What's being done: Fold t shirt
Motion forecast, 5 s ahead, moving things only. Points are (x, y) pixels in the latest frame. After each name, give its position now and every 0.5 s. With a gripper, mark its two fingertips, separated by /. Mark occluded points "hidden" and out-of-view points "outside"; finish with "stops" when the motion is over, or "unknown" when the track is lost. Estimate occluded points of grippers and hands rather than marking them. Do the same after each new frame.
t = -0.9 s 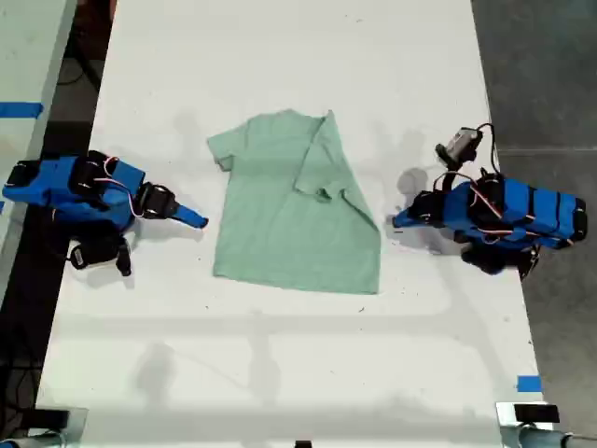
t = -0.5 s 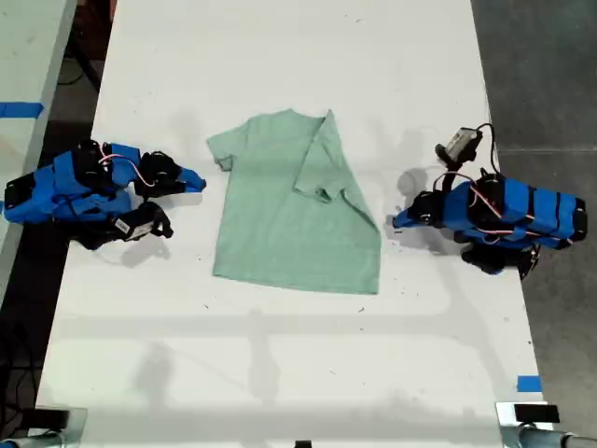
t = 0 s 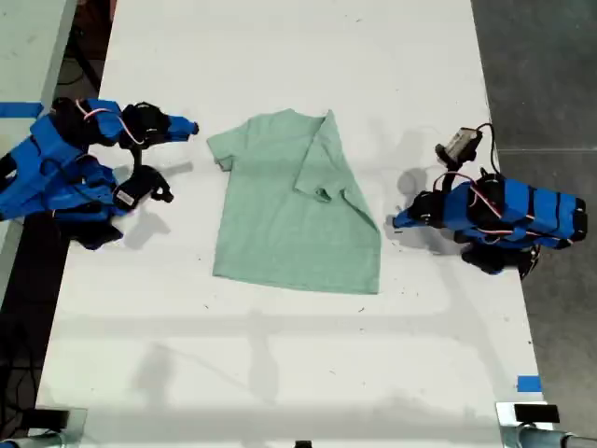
robot's left gripper: (198, 137)/(203, 135) (214, 134)/(229, 133) (210, 131)/(211, 131) (267, 135)/(268, 135) (273, 142)/(277, 142) (207, 149)/(207, 148) (207, 196)/(207, 196) stops

